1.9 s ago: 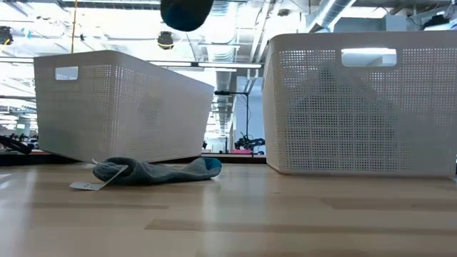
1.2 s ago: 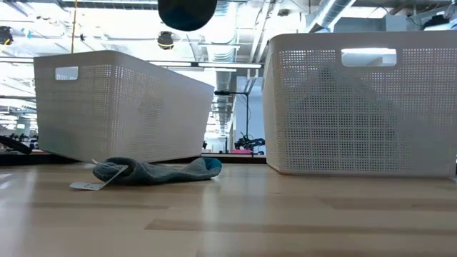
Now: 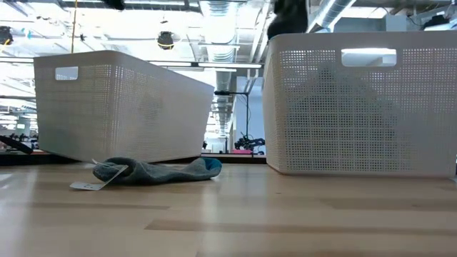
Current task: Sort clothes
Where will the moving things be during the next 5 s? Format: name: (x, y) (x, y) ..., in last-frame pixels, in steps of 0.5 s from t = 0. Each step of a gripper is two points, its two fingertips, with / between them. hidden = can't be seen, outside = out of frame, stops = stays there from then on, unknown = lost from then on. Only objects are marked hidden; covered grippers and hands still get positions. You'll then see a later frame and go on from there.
gray sock with teal toe: (288, 20) (309, 34) (313, 50) (314, 57) hidden hidden hidden hidden hidden hidden hidden
gray and teal sock with tag: (156, 172) (156, 172) (160, 172) (177, 172) (173, 170) (171, 141) (182, 73) (191, 27) (190, 23) stops
left gripper: (71, 0)/(121, 10) (62, 65)/(119, 72) (94, 177)/(136, 164) (132, 181)/(143, 171) (127, 171)/(135, 167) (130, 126)/(138, 122) (146, 69)/(154, 64) outside outside outside outside
right gripper: outside (315, 17)/(320, 19) (318, 36)/(324, 37) (315, 34)/(327, 43) (298, 5)/(327, 42) (295, 1)/(319, 30) (289, 0)/(307, 15) outside outside outside outside

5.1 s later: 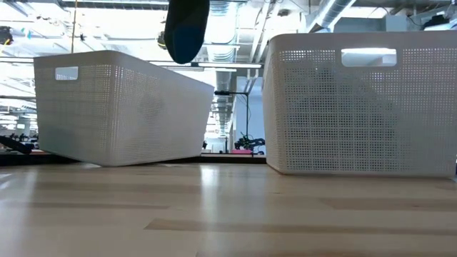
gray and teal sock with tag: (187, 24) (206, 24) (240, 20) (300, 16) (338, 25) (364, 47) hidden hidden hidden hidden hidden
left gripper: outside outside outside (118, 7)/(122, 5) (104, 16)/(108, 14) (81, 26)/(86, 21) (76, 26)/(80, 21) (72, 12)/(76, 9) (71, 15)/(76, 11) (70, 19)/(75, 14) (69, 10)/(74, 5)
right gripper: outside outside outside outside (349, 5)/(355, 6) (362, 20)/(368, 20) (373, 30)/(378, 30) outside outside outside (385, 22)/(391, 24)

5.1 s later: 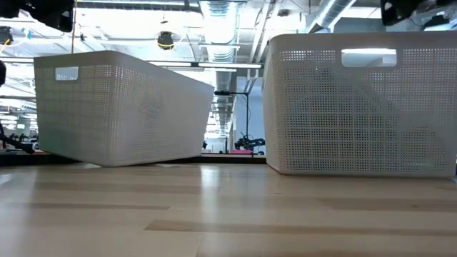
white perforated basket: (361, 104) (361, 104) (362, 105) (363, 105) (363, 105) (363, 105) (357, 107) (352, 109) stops
left gripper: (69, 7)/(74, 3) (71, 18)/(76, 14) (71, 21)/(76, 18) (72, 18)/(76, 14) (79, 26)/(82, 21) (84, 29)/(86, 25) (97, 41)/(100, 36) (109, 48)/(111, 44) (111, 60)/(113, 56) (110, 67)/(112, 63) (108, 83)/(110, 78)
right gripper: (385, 22)/(391, 24) (386, 34)/(393, 36) (390, 35)/(398, 36) (405, 14)/(412, 15) (420, 17)/(427, 19) (420, 39)/(428, 41) (406, 54)/(413, 55) (392, 62)/(399, 63) (393, 66)/(400, 68) (397, 67)/(404, 68) (399, 69)/(406, 71)

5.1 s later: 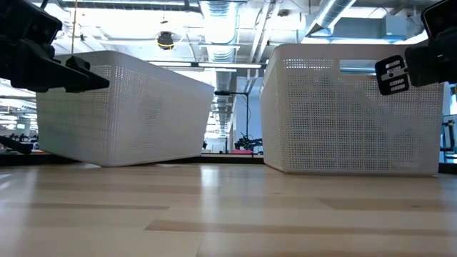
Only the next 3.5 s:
right gripper: (399, 70)/(406, 71) (400, 81)/(407, 82) stops

